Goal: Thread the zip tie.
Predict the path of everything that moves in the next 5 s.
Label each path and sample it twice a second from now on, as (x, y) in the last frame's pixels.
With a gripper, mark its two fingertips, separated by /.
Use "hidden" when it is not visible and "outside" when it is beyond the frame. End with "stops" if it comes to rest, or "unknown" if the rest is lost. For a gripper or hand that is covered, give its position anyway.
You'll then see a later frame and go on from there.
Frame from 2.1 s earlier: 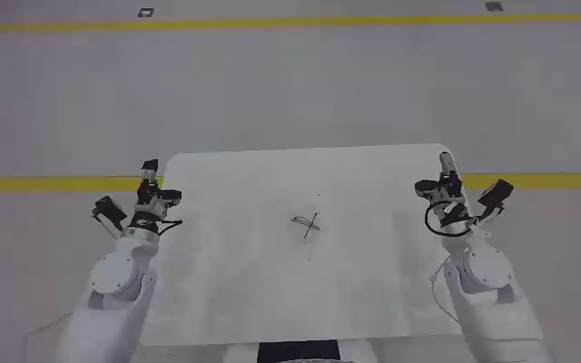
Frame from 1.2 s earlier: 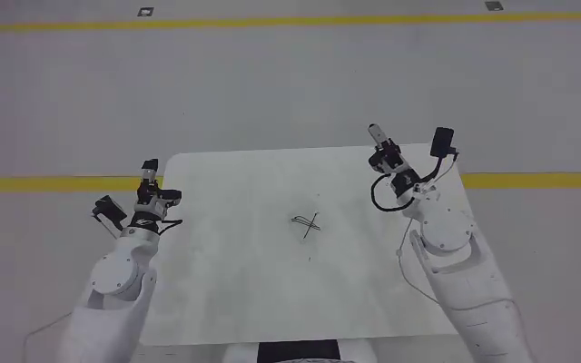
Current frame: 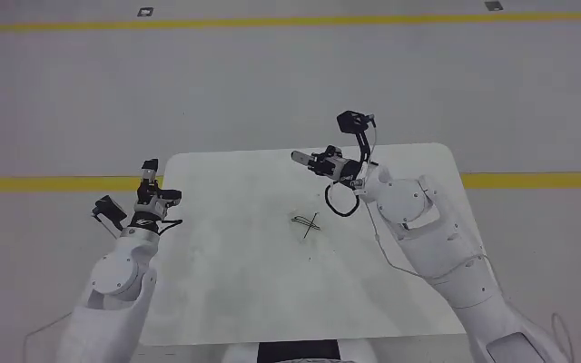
robot's right gripper: (291, 155)/(326, 156) (281, 192)/(319, 173) (281, 191)/(319, 172) (279, 204)/(317, 178) (274, 225)/(308, 196) (284, 234)/(315, 199) (285, 237)/(315, 202) (292, 234)/(317, 201) (302, 223)/(303, 222) stops

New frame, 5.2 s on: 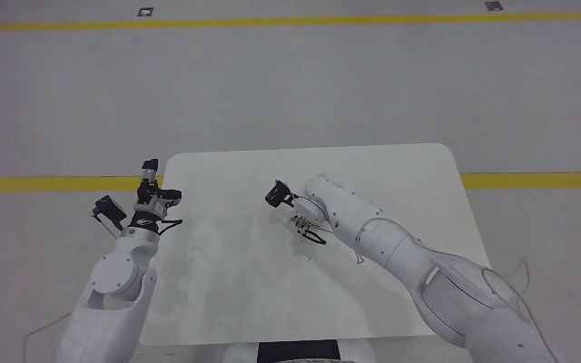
black zip tie: (307, 221) (305, 221) (303, 218) (304, 220) (300, 219) (291, 214) (285, 203) (284, 202) (272, 187) (269, 173) (272, 164)
robot's left gripper: (173, 193)/(152, 161) (173, 193)/(152, 161) (173, 193)/(152, 161) (173, 193)/(152, 161) (173, 193)/(152, 161) (173, 193)/(152, 161) (173, 193)/(152, 161) (173, 193)/(152, 161) (184, 193)/(174, 165) (188, 189)/(183, 166) (174, 174)/(212, 181)
robot's right gripper: (302, 222)/(305, 218) (303, 223)/(305, 220) (304, 219)/(304, 219) (304, 221)/(304, 221) (299, 220)/(300, 219) (292, 214)/(292, 214) (284, 203)/(284, 203) (283, 203)/(283, 203) (268, 184)/(269, 184) (267, 177)/(267, 177) (272, 162)/(273, 163)

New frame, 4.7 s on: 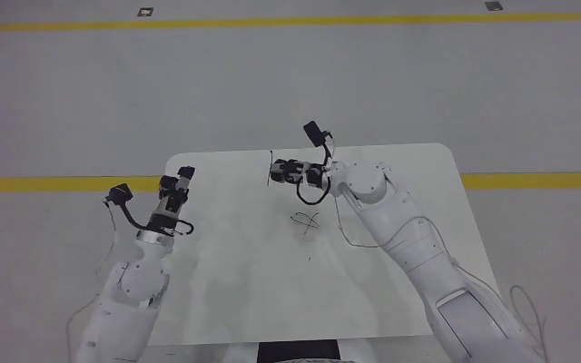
black zip tie: (271, 168) (273, 161) (270, 152) (264, 151) (260, 149) (253, 150) (258, 149) (260, 148) (257, 149) (254, 150) (252, 151)
robot's left gripper: (174, 180)/(190, 170) (172, 174)/(209, 179) (185, 165)/(236, 195) (190, 161)/(240, 192) (198, 154)/(243, 186) (215, 146)/(250, 183) (217, 142)/(249, 179) (230, 142)/(250, 173) (236, 145)/(249, 166) (238, 146)/(247, 162) (241, 151)/(246, 158)
robot's right gripper: (270, 168)/(270, 168) (272, 162)/(273, 162) (269, 153)/(269, 154) (263, 151)/(264, 151) (260, 149)/(260, 150) (253, 150)/(253, 151) (257, 149)/(258, 149) (259, 147)/(259, 148) (257, 147)/(257, 147) (255, 150)/(255, 150) (253, 150)/(254, 150)

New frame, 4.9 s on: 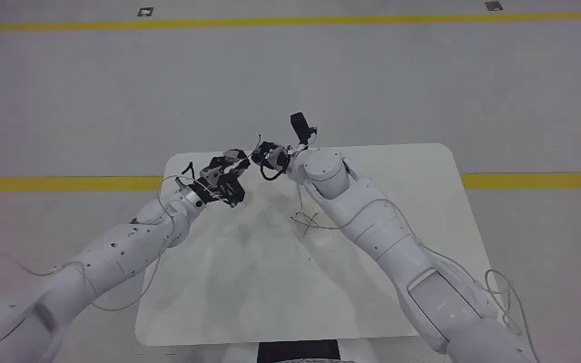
black zip tie: (252, 151) (252, 153) (251, 153) (245, 153) (242, 153) (242, 153) (241, 147) (231, 138) (226, 144) (231, 160) (234, 170)
robot's left gripper: (240, 149)/(247, 160) (243, 155)/(243, 155) (243, 157)/(243, 157) (236, 161)/(236, 161) (229, 158)/(229, 158) (230, 158)/(230, 158) (229, 155)/(229, 155) (223, 140)/(223, 140) (207, 157)/(207, 157) (214, 173)/(214, 172) (219, 177)/(219, 177)
robot's right gripper: (254, 150)/(254, 150) (253, 150)/(253, 150) (263, 128)/(282, 157) (281, 123)/(298, 155) (286, 125)/(304, 155) (280, 136)/(294, 162) (289, 140)/(298, 165) (290, 141)/(295, 167) (290, 142)/(293, 169) (286, 146)/(281, 174) (271, 151)/(266, 175)

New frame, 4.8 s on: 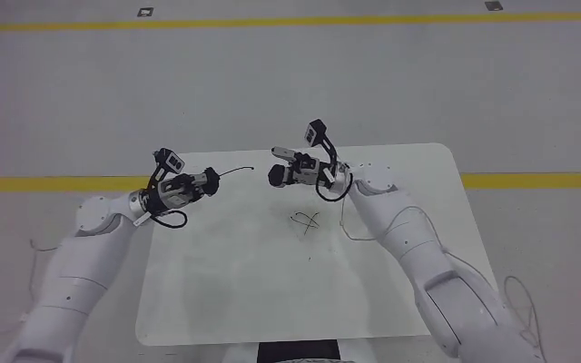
black zip tie: (233, 170) (235, 172) (238, 173) (240, 175) (240, 176) (240, 176) (242, 176) (242, 179) (242, 182) (240, 185) (235, 187)
robot's left gripper: (218, 176)/(218, 176) (222, 181)/(221, 181) (222, 181)/(221, 181) (222, 181)/(221, 181) (222, 181)/(221, 181) (222, 181)/(221, 181) (228, 187)/(218, 173) (227, 191)/(207, 165) (230, 200)/(205, 174) (234, 199)/(205, 173) (238, 201)/(208, 173)
robot's right gripper: (276, 148)/(270, 176) (263, 161)/(261, 173) (259, 167)/(258, 175) (256, 171)/(255, 177) (254, 172)/(254, 176) (254, 175)/(254, 175) (256, 172)/(256, 172) (255, 174)/(255, 174) (256, 177)/(256, 178) (253, 180)/(252, 181) (249, 183)/(248, 183)

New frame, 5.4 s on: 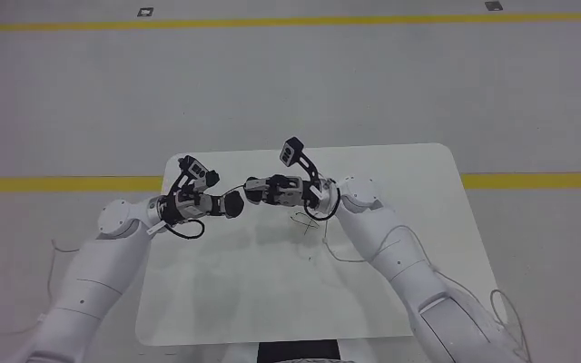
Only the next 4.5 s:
black zip tie: (232, 189) (236, 191) (235, 193) (233, 195) (232, 194) (224, 192) (210, 185) (198, 175) (192, 172) (192, 172)
robot's left gripper: (243, 204)/(214, 176) (244, 200)/(227, 181) (243, 198)/(234, 187) (242, 198)/(237, 190) (240, 196)/(240, 196) (233, 192)/(233, 192) (223, 190)/(223, 190) (198, 172)/(198, 171) stops
robot's right gripper: (244, 186)/(244, 186) (247, 189)/(247, 190) (247, 191)/(247, 192) (246, 194)/(246, 195) (245, 196)/(245, 197) (257, 178)/(256, 194) (271, 171)/(275, 192) (268, 204)/(298, 194) (276, 220)/(308, 195) (286, 225)/(315, 193)

